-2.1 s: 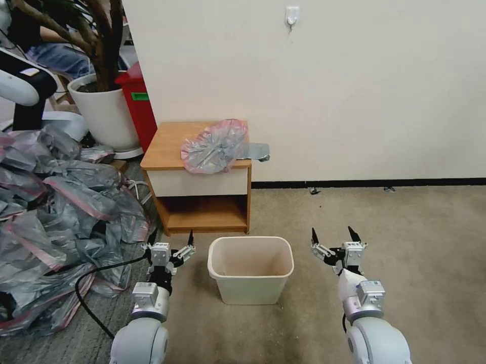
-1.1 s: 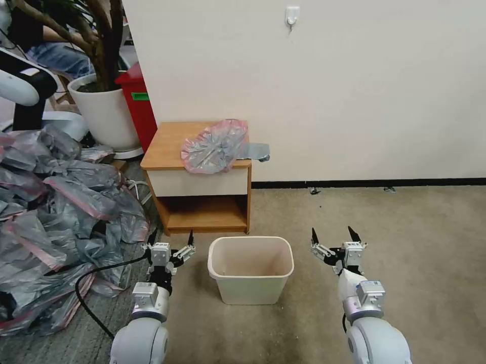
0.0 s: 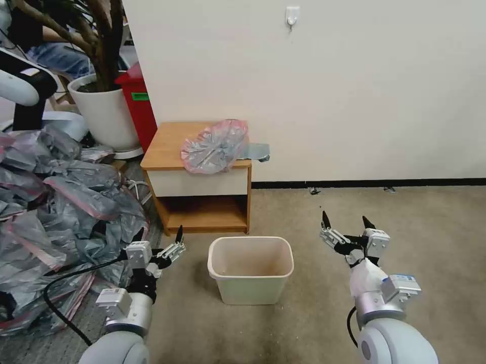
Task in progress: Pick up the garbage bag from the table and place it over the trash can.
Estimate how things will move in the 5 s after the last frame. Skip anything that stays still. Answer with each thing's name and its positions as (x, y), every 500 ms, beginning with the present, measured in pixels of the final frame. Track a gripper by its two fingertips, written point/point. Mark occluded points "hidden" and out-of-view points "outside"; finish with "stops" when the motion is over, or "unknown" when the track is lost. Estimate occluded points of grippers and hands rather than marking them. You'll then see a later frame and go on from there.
gray garbage bag with pink rim: (219, 147) (219, 147) (219, 147) (219, 147) (219, 147) (219, 147) (220, 146) (219, 172) (215, 217) (209, 251) (206, 263)
robot's left gripper: (144, 230)/(182, 227) (135, 234)/(173, 230) (115, 246)/(155, 239) (89, 260)/(133, 248) (77, 263)/(123, 251) (74, 265)/(120, 252) (71, 268)/(118, 254) (72, 269)/(119, 255) (80, 265)/(124, 253) (92, 264)/(135, 252) (97, 264)/(139, 252)
robot's right gripper: (364, 218)/(325, 212) (324, 206)/(300, 190) (268, 189)/(260, 164) (266, 172)/(260, 147) (265, 164)/(258, 140) (262, 164)/(257, 145) (261, 156)/(259, 150) (259, 151)/(259, 151) (261, 174)/(261, 174) (250, 240)/(250, 240) (257, 250)/(253, 246)

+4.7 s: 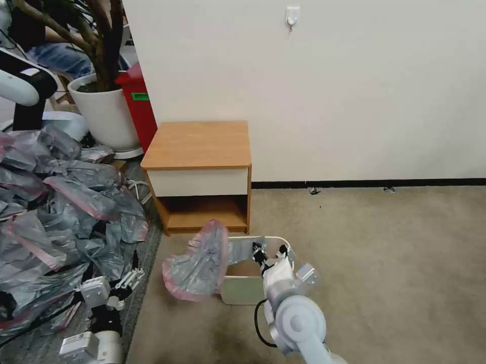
gray garbage bag with pink rim: (207, 262) (205, 264) (211, 261) (216, 258) (215, 258) (215, 259) (215, 257) (215, 255) (215, 255) (215, 254) (219, 251)
robot's left gripper: (94, 264)/(136, 252) (99, 264)/(140, 253) (107, 257)/(148, 248) (144, 225)/(181, 223) (199, 255)/(227, 250) (196, 260)/(224, 252) (195, 257)/(224, 251) (194, 247)/(223, 243) (183, 253)/(213, 249) (185, 257)/(211, 254) (190, 261)/(216, 258)
robot's right gripper: (255, 245)/(255, 245) (262, 250)/(253, 242) (282, 251)/(261, 234) (290, 250)/(268, 232) (294, 253)/(272, 235) (297, 258)/(275, 240) (298, 259)/(278, 241) (301, 259)/(282, 242) (303, 261)/(285, 244) (303, 261)/(286, 245) (306, 262)/(289, 246)

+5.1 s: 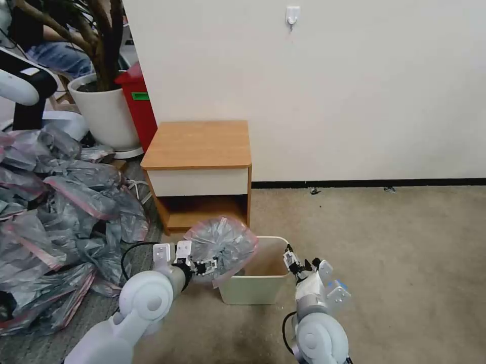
gray garbage bag with pink rim: (220, 251) (226, 253) (230, 254) (231, 255) (230, 256) (228, 256) (225, 256) (225, 256) (224, 255) stops
robot's left gripper: (191, 262)/(217, 260) (200, 265)/(221, 264) (205, 265)/(224, 264) (206, 264)/(226, 262) (209, 265)/(221, 264) (214, 262)/(215, 262) (211, 257)/(212, 257) stops
robot's right gripper: (306, 261)/(289, 246) (307, 261)/(291, 247) (308, 262)/(293, 248) (309, 263)/(294, 249) (310, 263)/(295, 250) (322, 248)/(304, 236) (287, 225)/(257, 242) (259, 226)/(237, 248) (256, 230)/(240, 247) (256, 236)/(240, 248) (258, 236)/(242, 248)

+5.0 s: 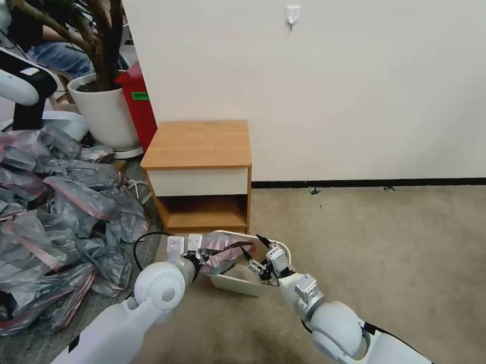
gray garbage bag with pink rim: (224, 253) (223, 255) (223, 256) (223, 258) (223, 260) (228, 262) (229, 259) (226, 252) stops
beige plastic trash can: (246, 263) (245, 265) (246, 267) (247, 268) (249, 270) (250, 273) (249, 269) (246, 260) stops
robot's left gripper: (210, 253)/(211, 253) (210, 255)/(210, 255) (210, 256)/(211, 256) (212, 257)/(213, 257) (214, 259)/(215, 259) (215, 263)/(216, 263) (216, 262)/(216, 262) (214, 249)/(214, 249) (215, 247)/(216, 247) stops
robot's right gripper: (258, 236)/(242, 248) (254, 238)/(238, 250) (249, 238)/(234, 250) (244, 241)/(235, 248) (240, 244)/(238, 246) (233, 233)/(233, 233) (249, 217)/(248, 217) (265, 234)/(249, 238) (270, 252)/(242, 249) (266, 254)/(244, 249) (263, 256)/(246, 251)

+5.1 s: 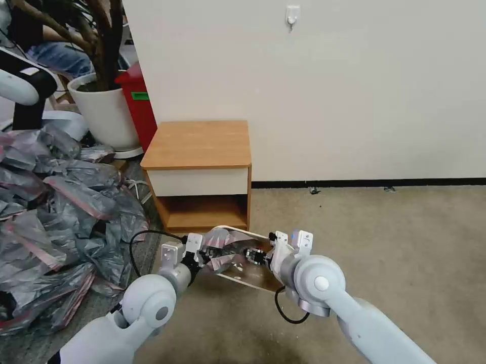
gray garbage bag with pink rim: (227, 249) (226, 250) (226, 248) (226, 248) (226, 240) (232, 234) (235, 231) (231, 229) stops
beige plastic trash can: (245, 259) (244, 259) (245, 258) (246, 259) (248, 261) (250, 253) (249, 247) (244, 244) (242, 245) (244, 247) (245, 249)
robot's left gripper: (215, 245)/(215, 245) (214, 245)/(215, 246) (213, 244)/(213, 244) (213, 246)/(214, 246) (214, 250)/(215, 250) (218, 242)/(218, 242) (218, 235)/(218, 235) (213, 235)/(214, 235) (210, 233)/(210, 233) (213, 231)/(214, 231) (217, 232)/(217, 232)
robot's right gripper: (261, 256)/(245, 251) (252, 255)/(248, 254) (253, 253)/(253, 253) (244, 240)/(244, 240) (246, 210)/(246, 210) (274, 208)/(269, 207) (285, 207)/(280, 206) (288, 203)/(285, 203) (283, 211)/(265, 207) (281, 214)/(254, 211) (274, 212)/(247, 209)

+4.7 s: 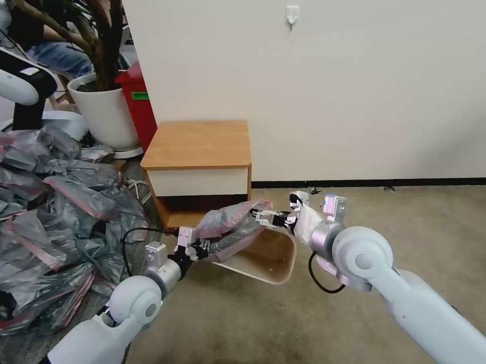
gray garbage bag with pink rim: (230, 231) (231, 232) (231, 233) (232, 227) (233, 220) (234, 215) (235, 216) (236, 221) (235, 224) stops
beige plastic trash can: (245, 248) (246, 249) (247, 250) (243, 244) (238, 237) (233, 230) (229, 223) stops
robot's left gripper: (215, 232)/(216, 232) (216, 232)/(217, 232) (217, 233)/(217, 233) (214, 232)/(214, 232) (211, 227)/(211, 227) (198, 211)/(198, 211) (193, 209)/(194, 209) (198, 213)/(198, 213) (200, 216)/(200, 215) (196, 218)/(196, 217) (198, 222)/(198, 222)
robot's right gripper: (278, 212)/(251, 209) (270, 213)/(245, 210) (261, 212)/(251, 211) (260, 199)/(260, 199) (274, 203)/(273, 203) (278, 210)/(278, 209) (281, 222)/(281, 222) (279, 236)/(278, 236) (276, 244)/(276, 244) (280, 243)/(280, 243) (281, 246)/(281, 246)

